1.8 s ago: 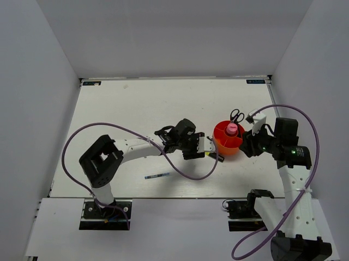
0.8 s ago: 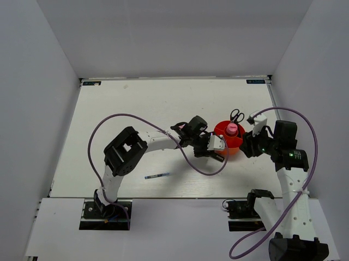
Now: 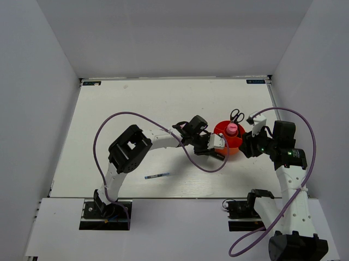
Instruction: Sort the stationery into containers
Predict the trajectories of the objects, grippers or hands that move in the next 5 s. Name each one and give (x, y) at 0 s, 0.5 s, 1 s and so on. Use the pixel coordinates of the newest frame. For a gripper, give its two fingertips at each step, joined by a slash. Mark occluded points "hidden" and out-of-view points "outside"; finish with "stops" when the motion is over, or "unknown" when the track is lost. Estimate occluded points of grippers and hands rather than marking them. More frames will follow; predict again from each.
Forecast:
black highlighter with yellow cap: (216, 156) (211, 157) (200, 163) (198, 163) (196, 163) (189, 164) (190, 151) (204, 120) (199, 132) (201, 135) (203, 138)
robot's left gripper: (210, 149)/(210, 155) (205, 154)/(205, 158) (193, 158)/(193, 168) (204, 158)/(203, 169) (206, 162)/(206, 167) (197, 164)/(197, 168) (199, 146)/(200, 149) (211, 113)/(214, 116) (206, 124)/(209, 128) (209, 129)/(211, 134) (209, 132)/(211, 137)
robot's right gripper: (239, 147)/(247, 143) (240, 147)/(247, 143) (239, 147)/(246, 143) (239, 147)/(246, 143) (239, 148)/(247, 144) (238, 148)/(246, 144) (242, 148)/(246, 145) (238, 149)/(245, 147) (228, 133)/(233, 133) (225, 126)/(228, 128) (225, 128)/(228, 130)

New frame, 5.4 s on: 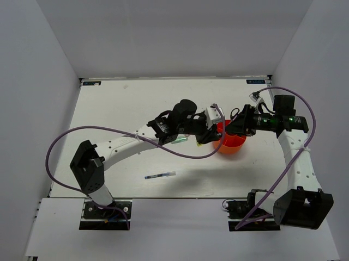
black highlighter with yellow cap: (209, 139) (212, 137) (215, 136) (218, 136) (219, 135) (228, 130) (248, 120) (250, 122) (249, 122) stops
robot's left gripper: (218, 133)/(219, 138) (221, 132)/(223, 137) (225, 132)/(226, 136) (227, 130)/(228, 135) (225, 124)/(230, 139) (208, 128)/(215, 146) (157, 129)/(172, 143) (141, 149)/(154, 158) (141, 154)/(155, 162) (140, 156)/(154, 164) (141, 158)/(154, 166)
robot's right gripper: (224, 128)/(227, 130) (224, 128)/(227, 130) (224, 129)/(226, 131) (225, 130)/(225, 130) (225, 131)/(225, 131) (231, 128)/(231, 128) (256, 114)/(257, 114) (255, 118)/(256, 118) (251, 117)/(251, 117) stops

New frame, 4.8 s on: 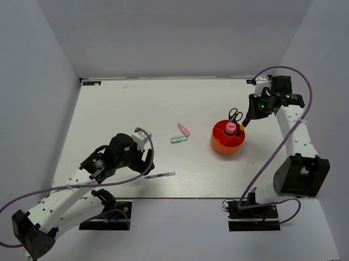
black highlighter with yellow cap: (246, 121) (247, 121) (246, 126) (243, 129) (239, 130) stops
blue pen with clear cap: (160, 175) (160, 175) (160, 175) (160, 175) (160, 175) (160, 175) (160, 175) (160, 175) (160, 174) (169, 163) (202, 128)
robot's left gripper: (141, 157)/(154, 166) (141, 158)/(154, 166) (141, 158)/(154, 166) (141, 159)/(154, 167) (147, 163)/(153, 167) (153, 169)/(158, 176) (159, 167)/(163, 175) (163, 168)/(166, 177) (163, 172)/(164, 175) (166, 167)/(167, 167) (207, 122)/(208, 122)
robot's right gripper: (248, 116)/(248, 116) (249, 116)/(250, 116) (246, 119)/(247, 119) (244, 125)/(245, 125) (240, 125)/(247, 123) (224, 143)/(226, 139) (223, 146)/(223, 145) (223, 147)/(223, 147) (223, 147)/(223, 146) (223, 152)/(228, 142) (239, 137)/(239, 137)

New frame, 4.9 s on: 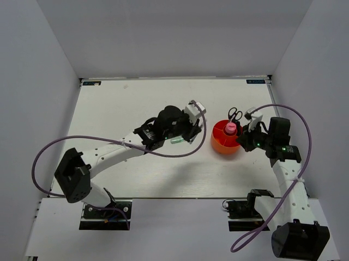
blue pen with clear cap: (197, 132) (217, 117) (218, 118) (219, 126) (216, 133) stops
robot's left gripper: (200, 128)/(201, 129) (219, 114)/(219, 115) (218, 116)/(219, 116) (219, 124)/(220, 124) (215, 127)/(221, 131) (182, 131)/(182, 131) (133, 150)/(139, 155) (129, 151)/(135, 157) (130, 147)/(135, 152) (127, 148)/(133, 153) (130, 149)/(133, 151)
robot's right gripper: (236, 139)/(236, 139) (251, 132)/(251, 132) (252, 132)/(252, 132) (252, 132)/(252, 132) (252, 131)/(252, 131) (241, 137)/(241, 137) (226, 152)/(230, 146) stops

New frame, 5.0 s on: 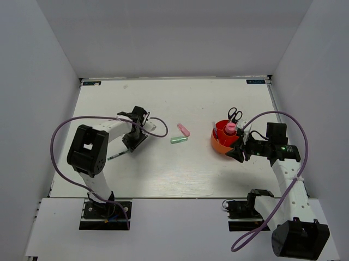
green pen with clear cap: (121, 153) (124, 157) (126, 159) (136, 160) (146, 152) (168, 142) (189, 139) (211, 129) (222, 121) (220, 125) (218, 130)
robot's left gripper: (130, 148)/(133, 151) (131, 151)/(133, 152) (133, 152)/(135, 152) (142, 151)/(144, 152) (153, 143)/(154, 144) (173, 131)/(175, 132) (196, 128)/(197, 129) (215, 118)/(217, 120) (223, 112)/(225, 113) (219, 118)/(220, 119) (216, 120)/(223, 124)
robot's right gripper: (226, 153)/(229, 146) (226, 152)/(229, 146) (226, 152)/(229, 146) (226, 152)/(229, 146) (226, 152)/(229, 146) (229, 147)/(229, 147) (237, 139)/(237, 139) (254, 133)/(254, 133) stops

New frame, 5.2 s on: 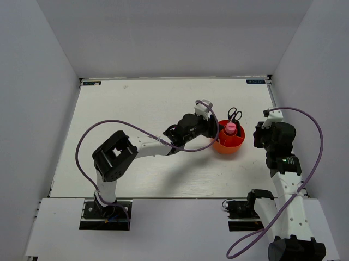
small translucent pink case: hidden (184, 130) (184, 130) (184, 130) (184, 130) (184, 130) (187, 128) (194, 122) hidden hidden hidden
robot's left gripper: (215, 122)/(224, 126) (186, 119)/(186, 119) (134, 156)/(149, 162) (123, 157)/(139, 163) (124, 156)/(140, 161) (124, 156)/(140, 161) (124, 156)/(140, 161) (125, 157)/(140, 163) (126, 157)/(141, 163) (128, 158)/(143, 164) (136, 157)/(150, 164)
robot's right gripper: (255, 133)/(256, 133) (234, 130)/(239, 127) (185, 114)/(190, 110) (180, 126)/(186, 121) (179, 129)/(185, 124) (180, 130)/(185, 126) (183, 130)/(185, 128) (189, 119)/(192, 117) (215, 128)/(218, 126) (228, 126)/(232, 126) (231, 130)/(235, 129)

